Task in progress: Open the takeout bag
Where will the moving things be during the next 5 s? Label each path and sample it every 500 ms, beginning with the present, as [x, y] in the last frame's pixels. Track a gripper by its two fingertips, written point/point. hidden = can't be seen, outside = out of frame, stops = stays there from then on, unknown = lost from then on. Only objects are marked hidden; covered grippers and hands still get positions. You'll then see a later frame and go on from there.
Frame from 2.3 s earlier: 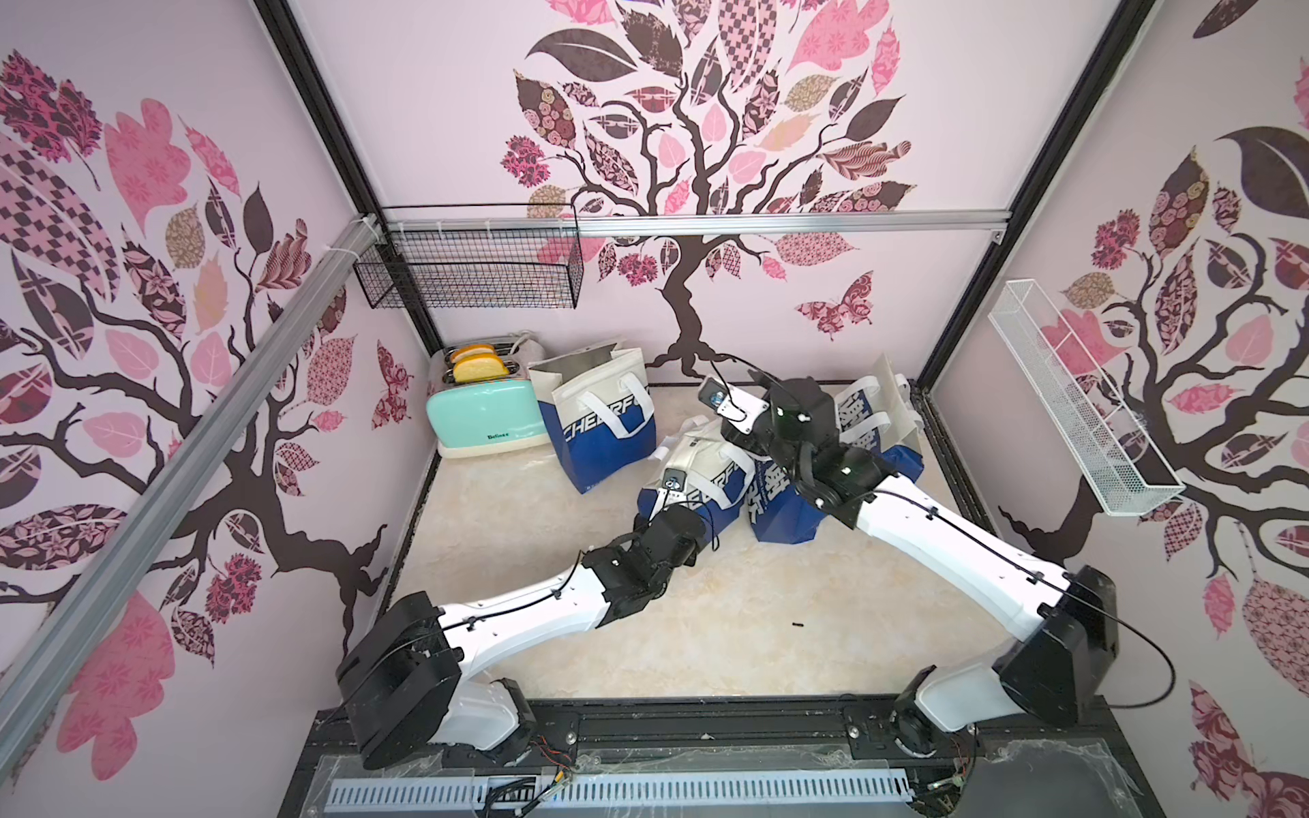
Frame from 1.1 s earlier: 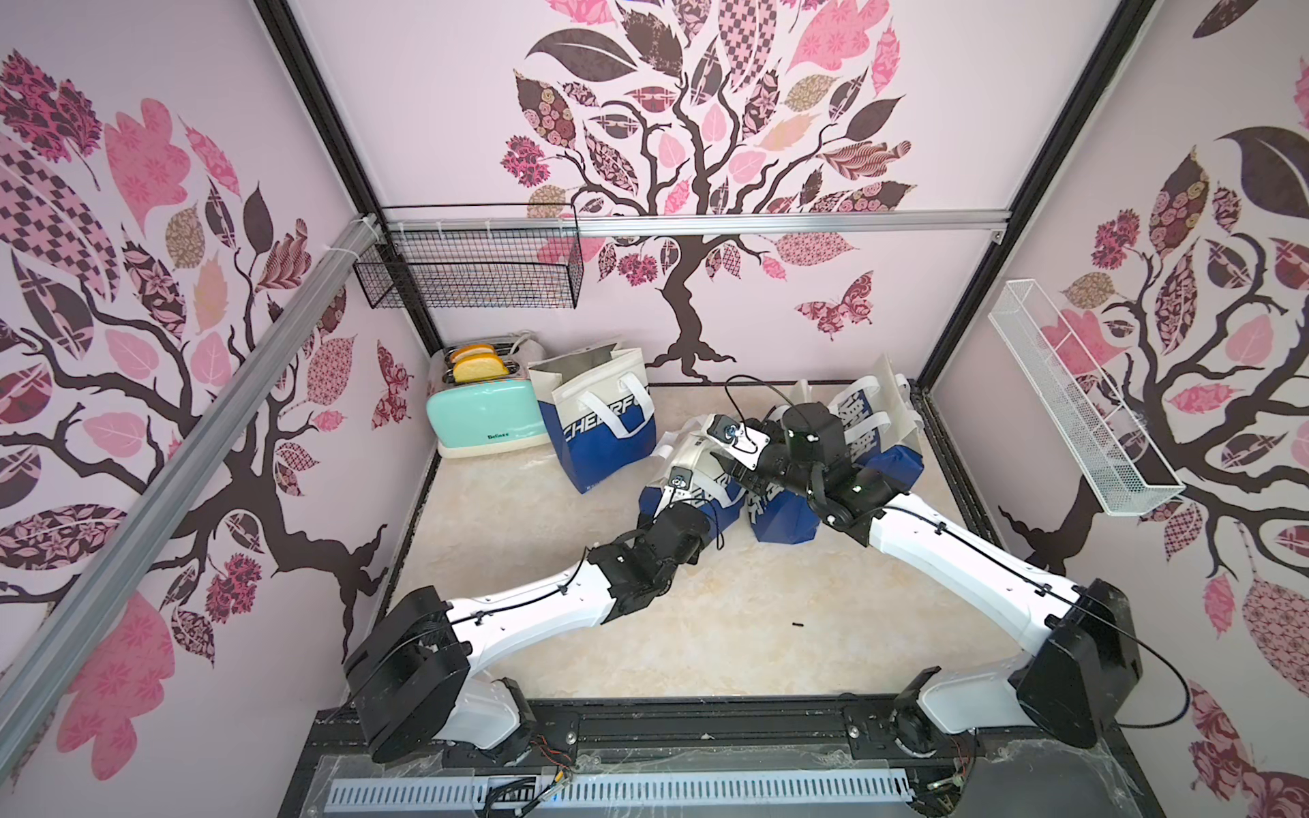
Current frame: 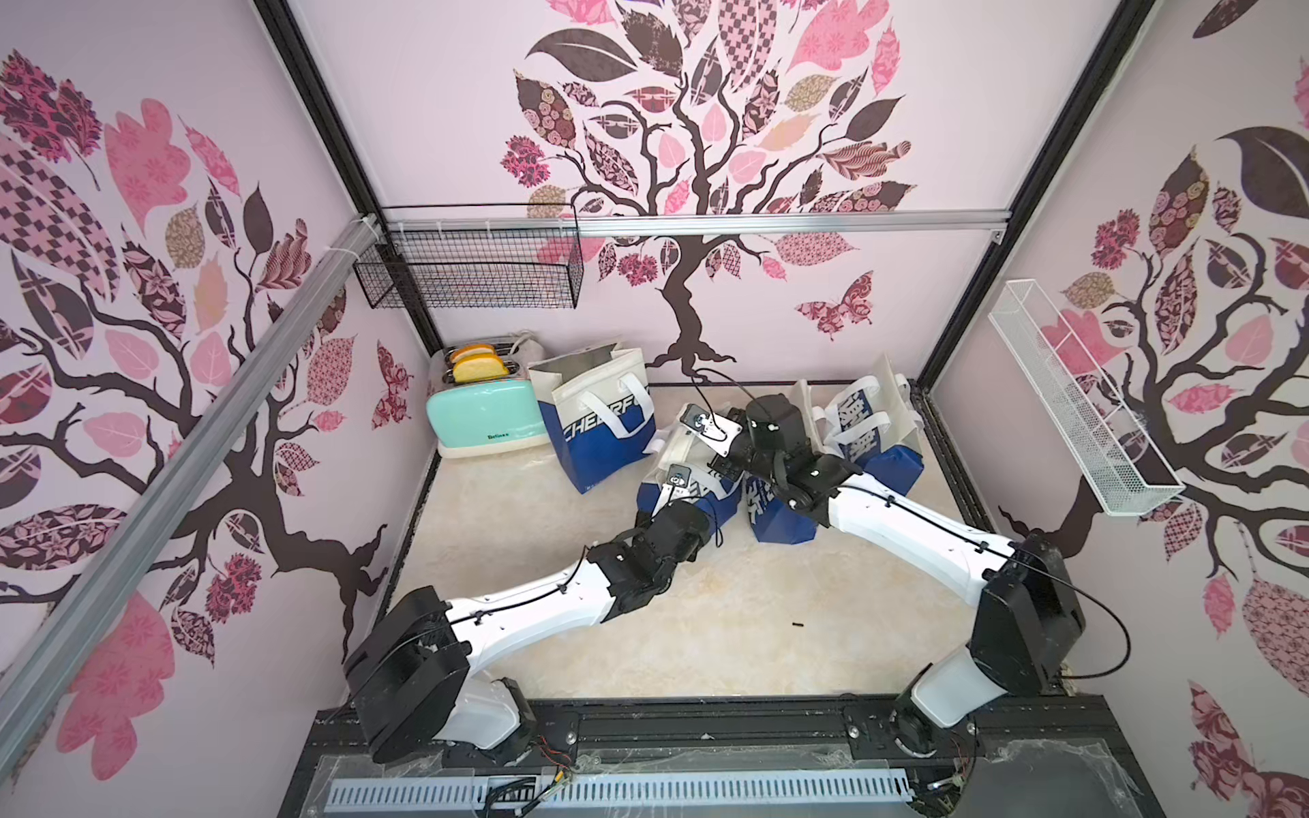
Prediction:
blue and white takeout bag: [691, 476] [685, 472] [685, 470] [689, 468] [693, 465] [685, 455] [667, 434] stops
robot's left gripper: [680, 509]/[680, 509] [680, 506]/[680, 506] [679, 508]/[679, 508] [681, 510]/[681, 510] [684, 520]/[684, 520] [670, 505]/[670, 505] [655, 460]/[655, 460] [646, 449]/[672, 449] [634, 486]/[662, 487] [715, 558]/[734, 573] [831, 572]/[841, 581]
robot's right gripper: [701, 425]/[702, 424] [694, 411]/[694, 410] [680, 404]/[680, 404] [677, 398]/[677, 397] [684, 394]/[688, 366] [724, 379]/[765, 342] [758, 411]/[806, 388] [773, 428]/[821, 405] [767, 430]/[815, 408] [794, 408]/[847, 392] [845, 396]/[907, 383]

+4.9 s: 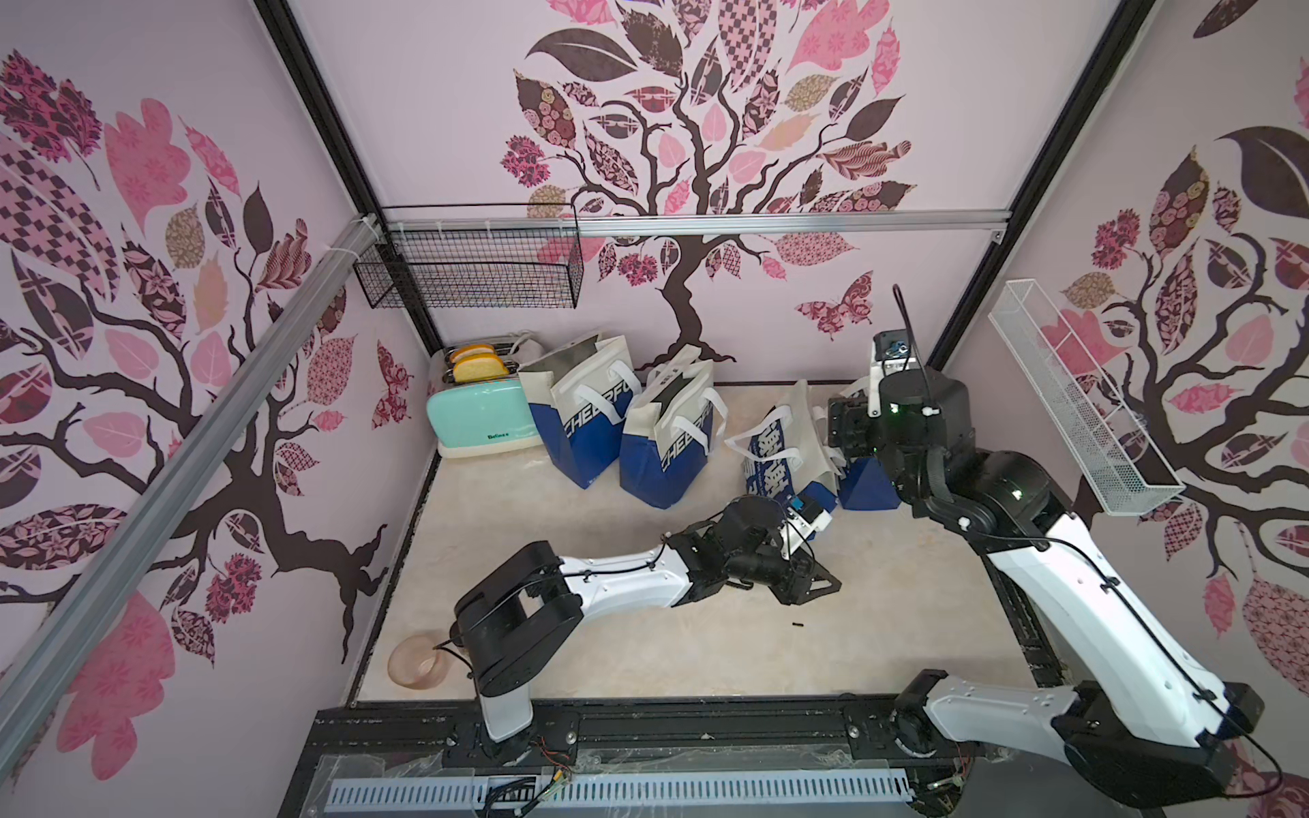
robot's left gripper: [829, 574]/[839, 584] [792, 511]/[807, 518] [738, 461]/[754, 464] [729, 505]/[747, 512] [746, 467]/[766, 476] [752, 455]/[765, 459] [758, 451]/[761, 452] stops
robot's right gripper: [837, 397]/[898, 385] [871, 402]/[937, 390] [868, 412]/[933, 398] [834, 452]/[888, 431] [807, 445]/[850, 416] [793, 451]/[824, 418] [773, 422]/[801, 393] [762, 436]/[786, 406] [755, 429]/[776, 403] [754, 416]/[774, 388] [752, 416]/[774, 385]

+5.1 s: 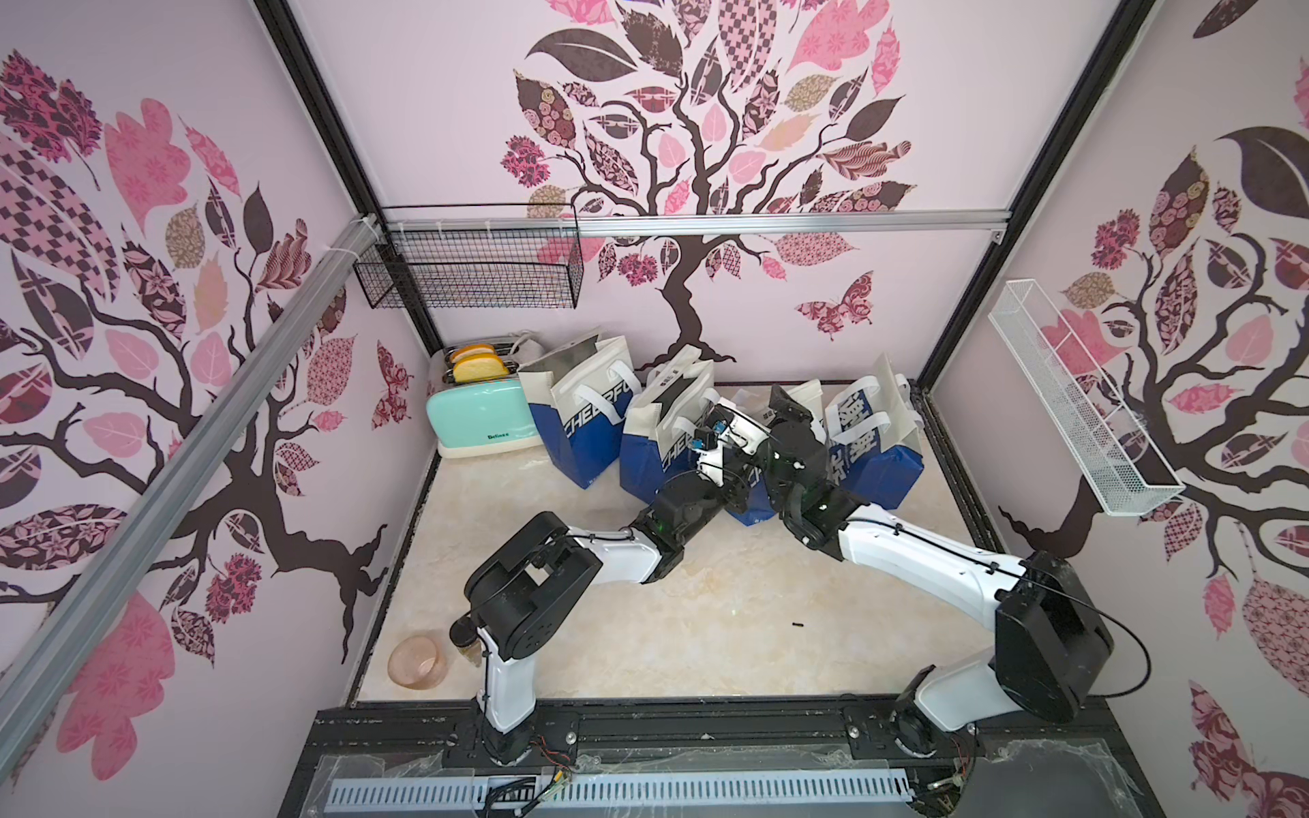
blue and white takeout bag: [773, 456] [773, 455] [769, 449] [766, 446] [767, 452] [763, 460] [764, 462] [767, 463] [778, 455] [777, 440] [767, 409]
robot's left gripper: [753, 456]/[753, 456] [753, 462]/[753, 462] [742, 459]/[742, 459] [740, 463]/[740, 463] [747, 464]/[747, 464] [747, 460]/[747, 460] [745, 462]/[745, 462] [744, 461]/[744, 461] [743, 473]/[743, 473] [742, 465]/[742, 465] [748, 422]/[766, 411]
robot's right gripper: [752, 417]/[774, 385] [758, 410]/[758, 410] [760, 382]/[760, 381] [765, 396]/[774, 367] [792, 429]/[814, 402] [784, 429]/[805, 405] [786, 416]/[803, 397] [795, 402]/[795, 402] [807, 375]/[812, 366] [823, 363]/[872, 344] [871, 412]/[927, 402]

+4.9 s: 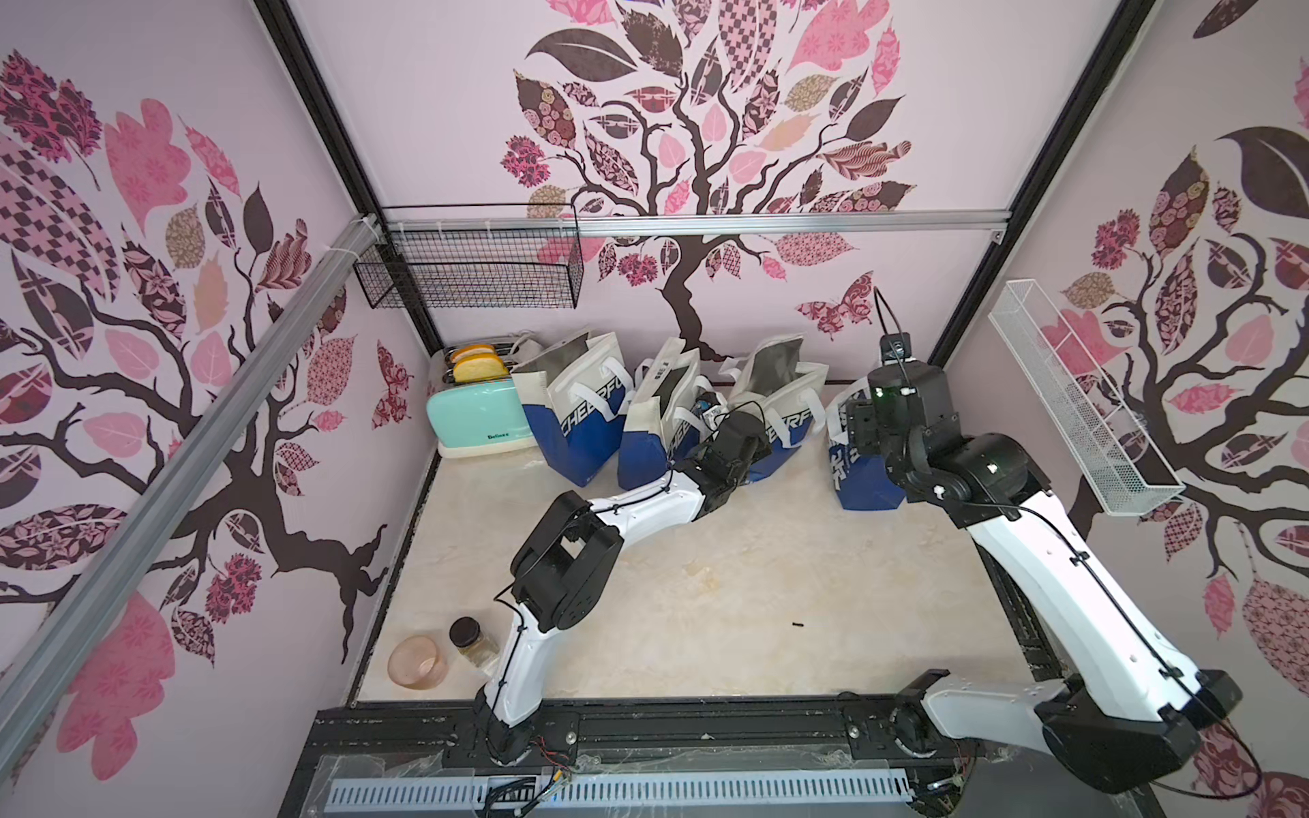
robot's left gripper: [748, 429]/[758, 423] [742, 432]/[768, 423] [737, 472]/[765, 470] [735, 491]/[762, 497] [732, 494]/[757, 502] [743, 493]/[767, 503] [825, 481]/[845, 496] [875, 450]/[898, 459] [868, 439]/[894, 446] [841, 469]/[866, 476] [870, 439]/[897, 447]
robot's right gripper: [864, 405]/[919, 394] [871, 427]/[923, 422] [888, 418]/[934, 427] [900, 416]/[943, 424] [875, 418]/[901, 428] [858, 392]/[884, 411] [930, 390]/[967, 405] [1034, 396]/[1072, 421] [1019, 415]/[1061, 438] [1020, 423]/[1063, 445] [1014, 430]/[1057, 451]

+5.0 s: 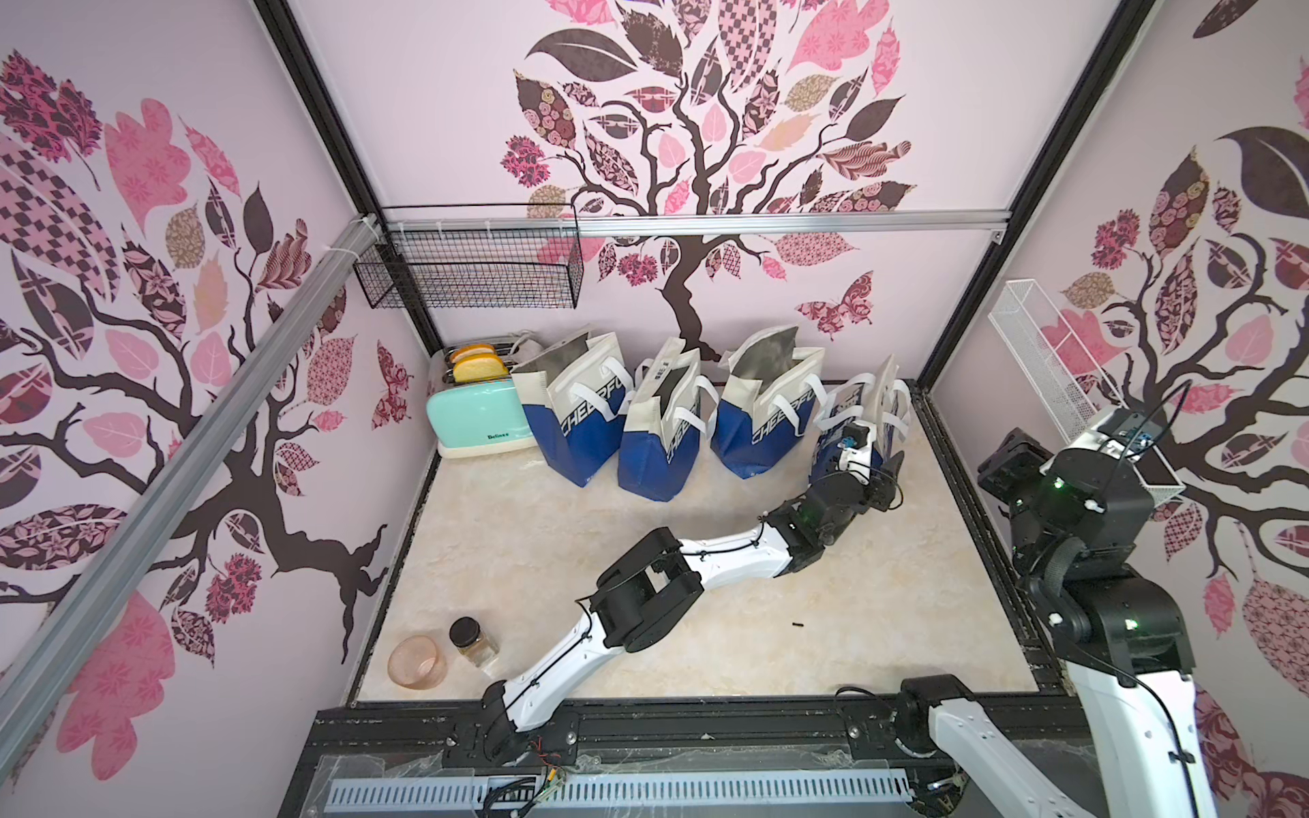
blue and white takeout bag: [859, 438] [852, 434] [844, 430] [847, 432] [855, 437] [857, 438] [857, 437] [857, 436] [856, 436] [859, 436] [833, 446]
robot's left gripper: [870, 439]/[897, 447] [867, 435]/[895, 443] [845, 465]/[871, 473] [846, 467]/[872, 475] [850, 465]/[878, 474] [859, 438]/[891, 447] [848, 435]/[879, 443] [854, 435]/[882, 441] [861, 437]/[880, 440] [865, 435]/[866, 435] [823, 454]/[823, 454]
robot's right gripper: [1014, 430]/[1057, 451] [1011, 437]/[1054, 456] [1006, 439]/[1050, 457] [1002, 445]/[1046, 463] [1000, 448]/[1045, 466] [999, 449]/[1045, 467] [1000, 450]/[1047, 467] [1002, 451]/[1049, 468] [1003, 451]/[1053, 466] [1008, 453]/[1060, 467] [994, 454]/[1051, 462]

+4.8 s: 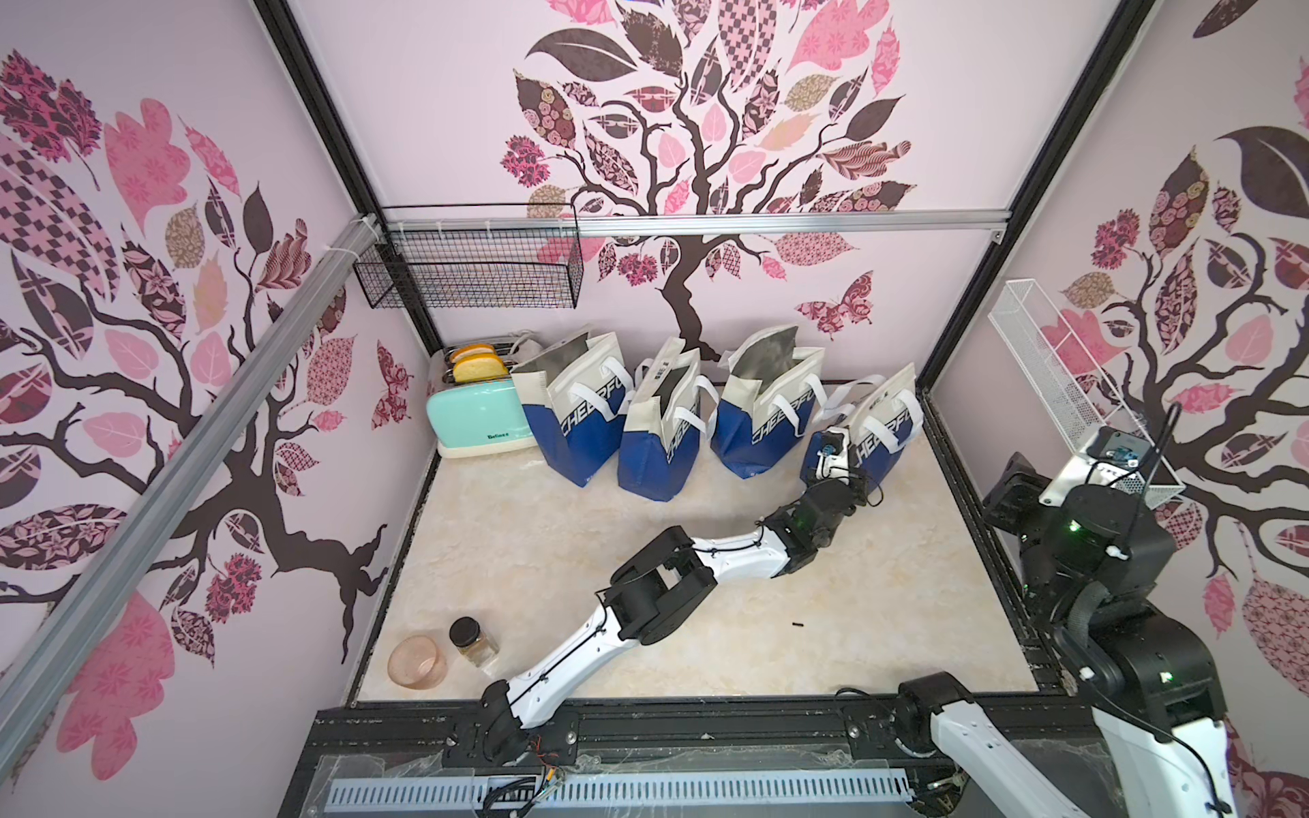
blue and white takeout bag: [861, 436] [792, 461] [746, 477] [739, 477] [737, 478] stops
robot's left gripper: [849, 442]/[849, 442] [778, 486]/[778, 486] [731, 497]/[731, 497] stops
robot's right gripper: [1015, 454]/[1066, 468] [932, 437]/[986, 430] [822, 480]/[853, 447] [756, 483]/[785, 443] [740, 495]/[770, 455] [747, 476]/[775, 446] [740, 488]/[768, 455] [738, 488]/[763, 458] [736, 479]/[757, 456] [740, 471]/[752, 459] [742, 465]/[743, 465]

